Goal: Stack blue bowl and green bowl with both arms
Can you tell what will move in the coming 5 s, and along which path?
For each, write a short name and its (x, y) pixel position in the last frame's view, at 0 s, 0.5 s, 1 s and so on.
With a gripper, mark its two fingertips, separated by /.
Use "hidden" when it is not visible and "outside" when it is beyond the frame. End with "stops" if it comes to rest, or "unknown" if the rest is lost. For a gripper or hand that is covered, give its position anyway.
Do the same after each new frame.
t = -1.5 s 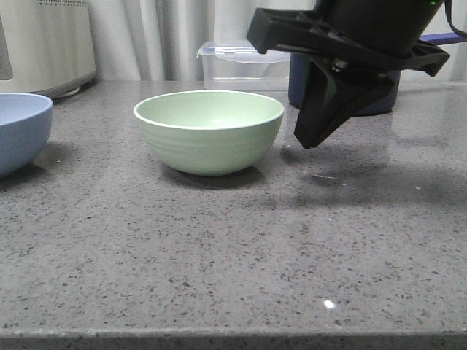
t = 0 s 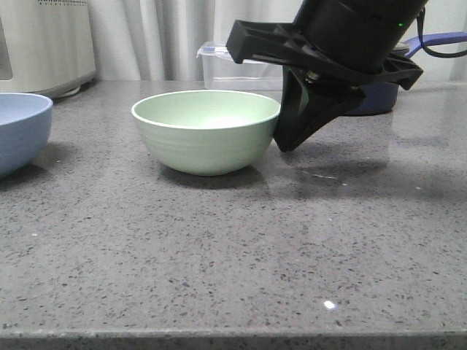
blue bowl: (4, 134) (2, 134) (0, 133) (68, 110) (135, 86) (203, 63) (202, 78) (202, 92) (201, 104) stops
robot's left gripper: outside outside outside outside (64, 20)/(67, 19) (130, 51)/(132, 51) (123, 56)/(142, 54) (117, 54)/(143, 50) outside outside outside
robot's right gripper: (281, 136)/(281, 136) (281, 136)/(281, 136) (280, 136)/(280, 136) (280, 136)/(280, 136) (280, 136)/(280, 136) (280, 136)/(280, 136) (280, 137)/(280, 137) (280, 136)/(280, 136) (379, 99)/(379, 99) outside outside

